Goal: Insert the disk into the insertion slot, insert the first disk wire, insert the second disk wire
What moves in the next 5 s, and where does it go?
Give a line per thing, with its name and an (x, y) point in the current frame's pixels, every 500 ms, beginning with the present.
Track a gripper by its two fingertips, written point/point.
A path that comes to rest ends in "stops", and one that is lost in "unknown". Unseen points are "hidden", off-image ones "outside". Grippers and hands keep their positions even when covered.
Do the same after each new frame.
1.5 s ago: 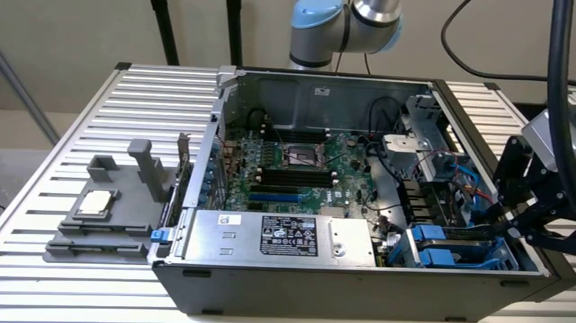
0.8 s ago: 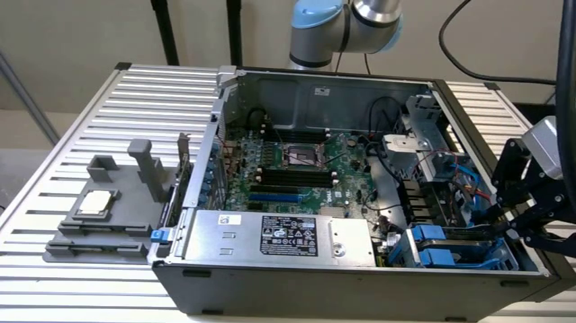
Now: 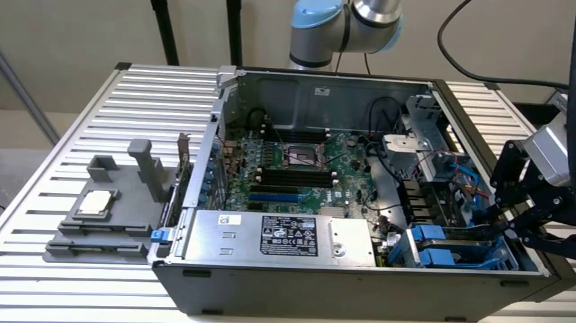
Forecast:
multicolored disk power cable: (479, 195) (480, 194) (480, 193) (481, 192) (481, 191) (475, 190) (469, 189) stops
gripper: (486, 219)/(494, 234) (486, 217)/(494, 232) (488, 219)/(493, 228) (489, 219)/(493, 227) (489, 219)/(492, 225) (482, 219)/(485, 224) (472, 218)/(475, 223) (467, 220)/(470, 225) (469, 223)/(472, 229) stops

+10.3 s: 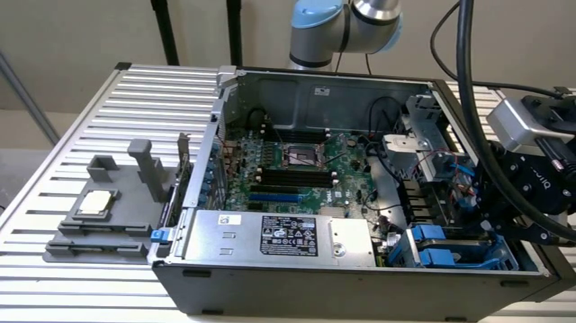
gripper: (470, 224)/(472, 230) (470, 225)/(472, 231) (469, 226)/(472, 231) (469, 227)/(471, 232) (468, 228)/(470, 233) (468, 229)/(470, 234) (468, 229)/(470, 234) (469, 222)/(475, 234) (478, 213)/(484, 225) (491, 200)/(497, 212) (480, 200)/(487, 212)

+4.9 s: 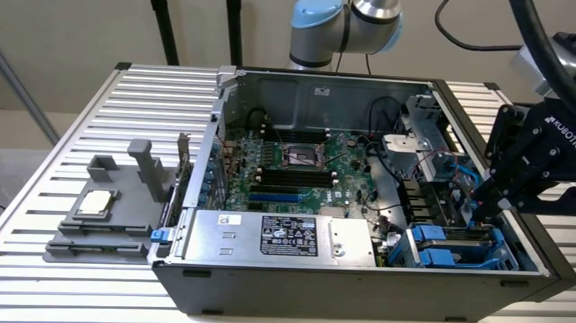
multicolored disk power cable: (469, 195) (468, 195) (467, 195) (465, 195) (464, 195) (463, 195) (462, 196) (461, 196) stops
gripper: (481, 200)/(487, 212) (479, 202)/(485, 214) (477, 203)/(483, 215) (474, 205)/(480, 217) (472, 206)/(478, 218) (470, 208)/(476, 219) (470, 212)/(473, 218) (467, 213)/(469, 218) (462, 216)/(465, 221) (461, 220)/(463, 224) (460, 221)/(462, 226)

